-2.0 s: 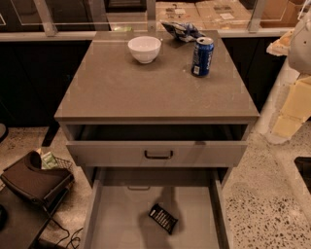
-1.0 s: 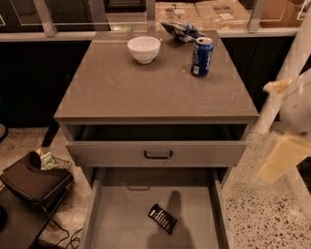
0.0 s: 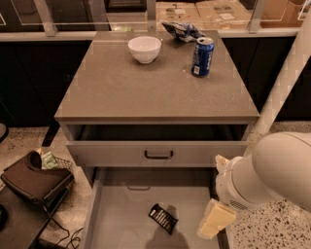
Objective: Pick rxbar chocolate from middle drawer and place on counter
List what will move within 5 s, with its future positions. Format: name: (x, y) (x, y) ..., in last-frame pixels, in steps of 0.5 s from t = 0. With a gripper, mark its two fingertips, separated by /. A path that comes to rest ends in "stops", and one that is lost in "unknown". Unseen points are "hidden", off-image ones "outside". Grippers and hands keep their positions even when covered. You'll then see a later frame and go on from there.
robot gripper with yellow fingers: (203, 235)/(217, 158) (200, 232)/(216, 157) (192, 232)/(207, 161) (182, 233)/(196, 170) (175, 233)/(188, 185) (166, 236)/(181, 193) (163, 236)/(179, 196) (157, 238)/(173, 198) (153, 239)/(170, 200) (150, 239)/(168, 201) (147, 240)/(166, 203)

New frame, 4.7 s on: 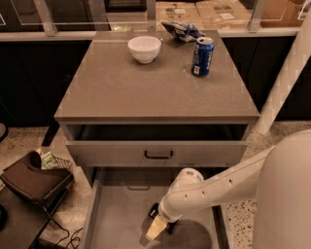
black rxbar chocolate bar: (163, 219) (163, 219) (163, 219) (163, 219) (163, 219) (163, 219) (163, 219) (164, 223) (163, 223) (160, 221) (155, 214)
robot gripper with yellow fingers: (149, 238)/(167, 201) (146, 240)/(165, 204) (145, 242)/(164, 206) (146, 243)/(164, 208) (147, 243)/(165, 210) (153, 234)/(164, 213) (158, 225)/(164, 216) (159, 229)/(164, 220) (158, 229)/(163, 220) (154, 227)/(160, 218) (150, 221)/(156, 212)

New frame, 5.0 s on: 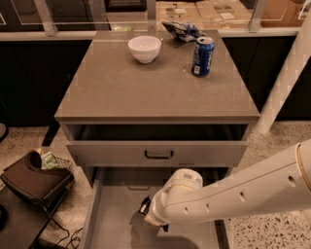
black rxbar chocolate bar: (155, 214) (154, 192) (153, 169) (156, 160) (159, 157) (152, 142) (140, 121) (127, 99) (112, 95) (103, 96) (103, 94)
robot gripper with yellow fingers: (150, 221)/(156, 212) (148, 199)/(154, 189) (146, 177)/(153, 166) (149, 168)/(156, 157) (152, 165)/(158, 154) (145, 151)/(151, 139) (134, 129)/(140, 117) (121, 107)/(126, 95) (108, 102)/(112, 92) (99, 103)/(102, 92) (100, 101)/(103, 91)

